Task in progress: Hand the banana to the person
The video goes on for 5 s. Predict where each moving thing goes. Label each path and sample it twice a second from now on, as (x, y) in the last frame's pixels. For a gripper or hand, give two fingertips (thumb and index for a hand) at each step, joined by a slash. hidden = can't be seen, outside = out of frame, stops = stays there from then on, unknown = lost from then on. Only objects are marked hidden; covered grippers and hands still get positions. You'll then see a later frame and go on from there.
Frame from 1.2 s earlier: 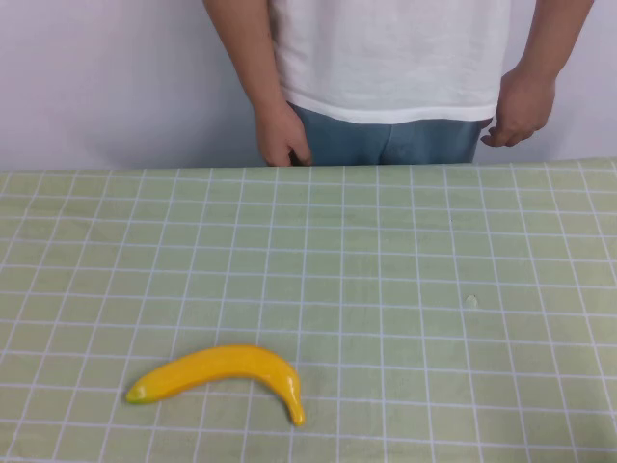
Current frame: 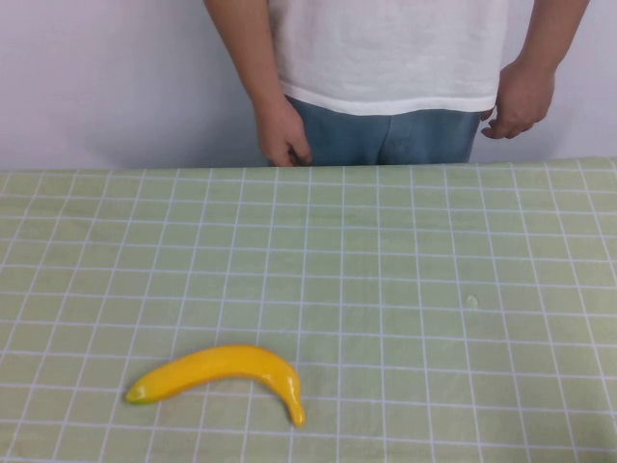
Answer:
yellow banana: (224, 365) (224, 365) (224, 365) (224, 365) (224, 365) (224, 364) (224, 361) (218, 219) (253, 91) (297, 173) (299, 169)
hand on the left: (308, 162)/(291, 171) (299, 160)/(283, 168) (290, 158)/(285, 166) (284, 155)/(288, 165) (284, 155)/(289, 165) (288, 156)/(292, 165) (304, 157)/(307, 165) (224, 193)/(294, 251) (206, 204)/(278, 259) (211, 199)/(285, 226) (230, 191)/(292, 193)
robot's left gripper: outside outside outside (32, 293)/(32, 293) (135, 326)/(158, 350) (178, 349)/(193, 387) (179, 375)/(189, 395) (157, 220)/(173, 241) (213, 131)/(232, 149) (225, 201)/(261, 228) (204, 121)/(234, 140)

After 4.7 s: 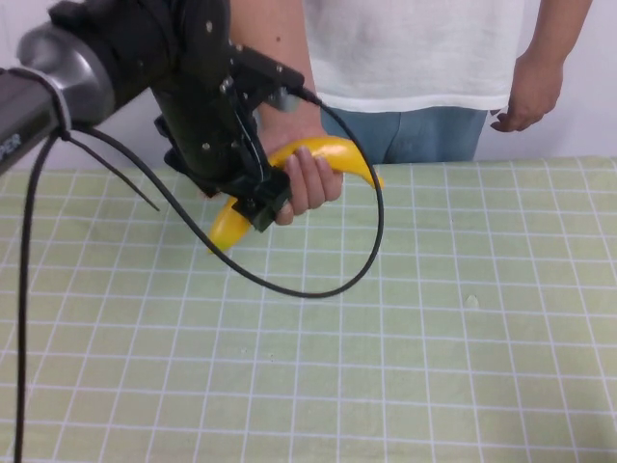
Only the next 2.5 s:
yellow banana: (291, 168) (305, 170) (307, 169) (304, 168) (302, 166) (300, 165)
hand on the left: (204, 194)/(283, 222) (247, 189)/(298, 174) (285, 177)/(301, 173) (284, 178)/(299, 174) (280, 176)/(296, 171) (276, 176)/(294, 169)
robot's left gripper: (220, 190)/(261, 220) (178, 113)/(182, 115) (33, 383)/(34, 384) outside outside outside

